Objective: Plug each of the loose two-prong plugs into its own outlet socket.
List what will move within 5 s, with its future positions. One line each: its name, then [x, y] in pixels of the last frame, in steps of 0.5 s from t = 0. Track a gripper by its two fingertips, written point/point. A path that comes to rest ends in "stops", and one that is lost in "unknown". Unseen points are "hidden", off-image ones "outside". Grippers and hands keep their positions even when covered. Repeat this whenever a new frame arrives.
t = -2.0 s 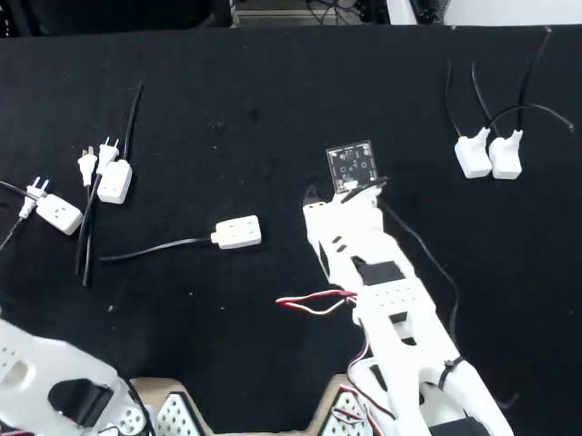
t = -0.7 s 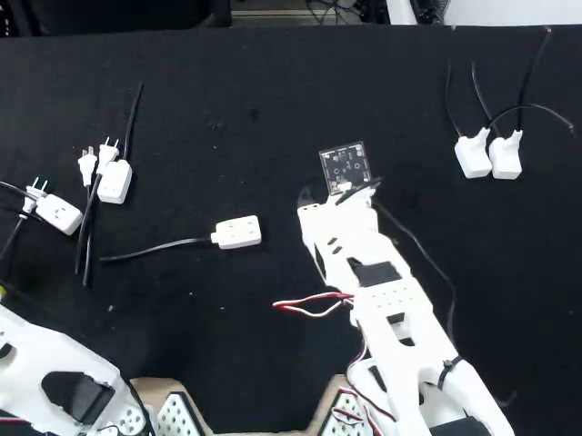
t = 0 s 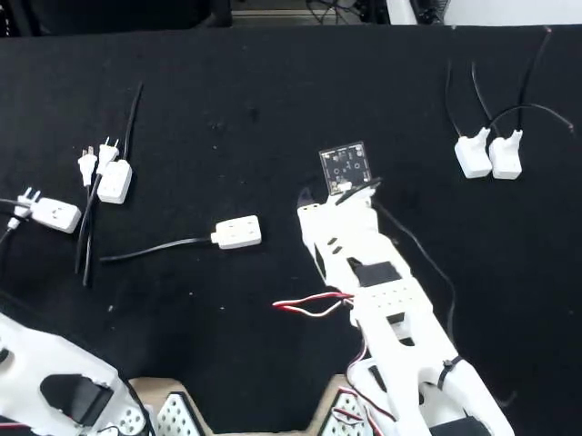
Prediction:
white two-prong plug with black cord: [23, 208] [49, 191] [75, 175] [119, 168] [234, 202] [304, 228] [308, 242] stops
left gripper: [0, 247]/[0, 252] [27, 234]/[29, 239] [53, 221]/[57, 226] [96, 215]/[101, 219] [202, 235]/[207, 240] [254, 245]/[263, 255] [224, 241]/[243, 260] [208, 243]/[229, 262] [204, 242]/[224, 258] [197, 236]/[210, 246] [200, 236]/[210, 243]
right gripper: [305, 187]/[312, 188] [310, 186]/[318, 187] [316, 186]/[324, 187] [324, 184]/[333, 185] [346, 179]/[354, 180] [358, 175]/[367, 176] [358, 175]/[367, 176] [325, 201]/[344, 201] [309, 230]/[334, 227] [308, 240]/[332, 237] [306, 240]/[328, 239]

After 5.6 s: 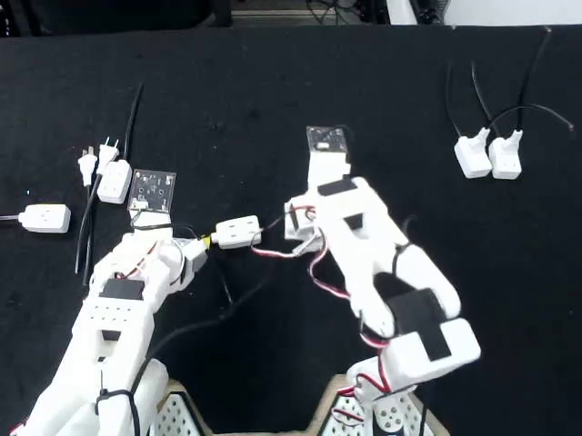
white two-prong plug with black cord: [309, 244] [325, 261] [341, 211] [314, 200] [282, 210] [276, 210] [274, 211] [268, 216] [328, 165] [335, 228] [334, 285]
right gripper: [304, 241]/[323, 242] [319, 250]/[336, 250] [334, 203]/[350, 203] [307, 197]/[325, 189] [309, 203]/[333, 191] [280, 229]/[300, 218] [277, 225]/[290, 217] [272, 228]/[283, 220] [333, 177]/[342, 168] [343, 238]/[349, 224] [342, 294]/[347, 279]

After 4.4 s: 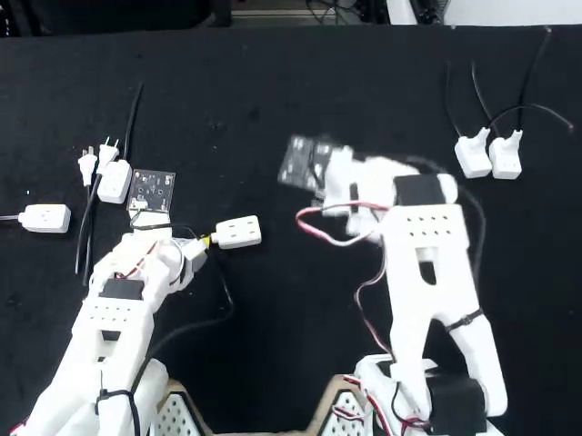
white two-prong plug with black cord: [335, 205] [335, 281] [332, 292] stops
right gripper: [343, 215]/[348, 202] [343, 291]/[348, 275] [336, 302]/[342, 283] [326, 302]/[335, 280] [328, 305]/[334, 283] [331, 309]/[336, 286] [334, 311]/[338, 288] [330, 307]/[336, 284] [326, 303]/[334, 281] stops

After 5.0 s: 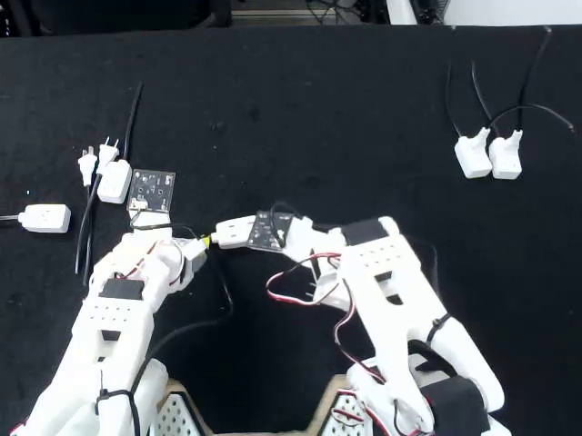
right gripper: [327, 303]/[335, 281] [329, 309]/[335, 285] [328, 303]/[335, 282] [327, 304]/[335, 284] [329, 306]/[335, 286] [330, 308]/[336, 289] [328, 300]/[336, 284] [338, 279]/[346, 264] [340, 277]/[349, 262] [339, 279]/[348, 265] [338, 282]/[348, 267]

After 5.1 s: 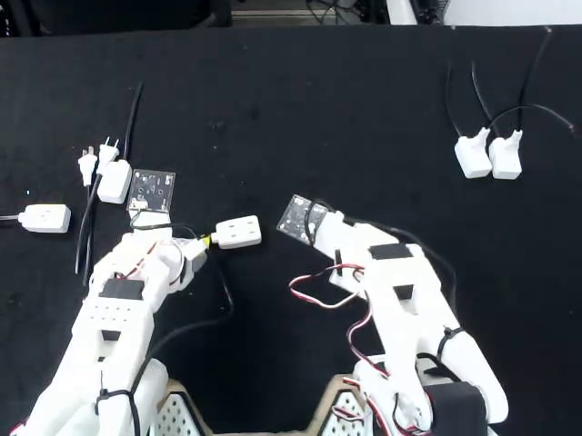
left gripper: [204, 235]/[210, 240] [203, 235]/[210, 240] [203, 235]/[209, 240] [202, 235]/[209, 240] [202, 235]/[209, 240] [193, 236]/[209, 245] [173, 232]/[207, 239] [155, 229]/[203, 229] [157, 232]/[209, 231] [167, 235]/[220, 239] [167, 234]/[224, 235]
right gripper: [338, 282]/[347, 268] [337, 282]/[346, 268] [336, 282]/[346, 268] [335, 283]/[345, 268] [334, 283]/[344, 269] [289, 258]/[299, 244] [247, 255]/[257, 242] [223, 264]/[234, 251] [217, 271]/[228, 258] stops

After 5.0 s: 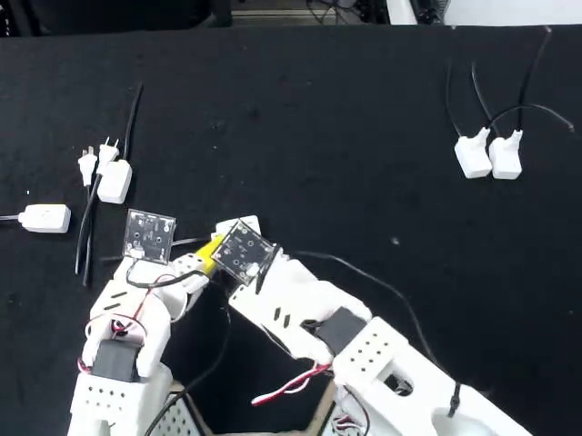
white outlet socket with black cord: [237, 233] [237, 233] [237, 233] [237, 233] [237, 233] [237, 232] [237, 230] [238, 231] [239, 233] [250, 248] [258, 257]
left gripper: [167, 234]/[224, 235] [164, 233]/[220, 231] [164, 233]/[219, 231] [150, 228]/[203, 227] [136, 226]/[187, 220] [145, 226]/[191, 221] [158, 226]/[199, 223] [178, 229]/[211, 233] [190, 214]/[218, 218] [217, 218]/[244, 221] [225, 235]/[250, 239]
right gripper: [218, 271]/[228, 258] [215, 269]/[224, 256] [215, 268]/[223, 255] [227, 263]/[234, 250] [243, 251]/[251, 239] [249, 248]/[259, 237] [254, 247]/[265, 236] [256, 246]/[268, 236] [286, 239]/[300, 231] [316, 230]/[331, 225] [323, 227]/[337, 223]

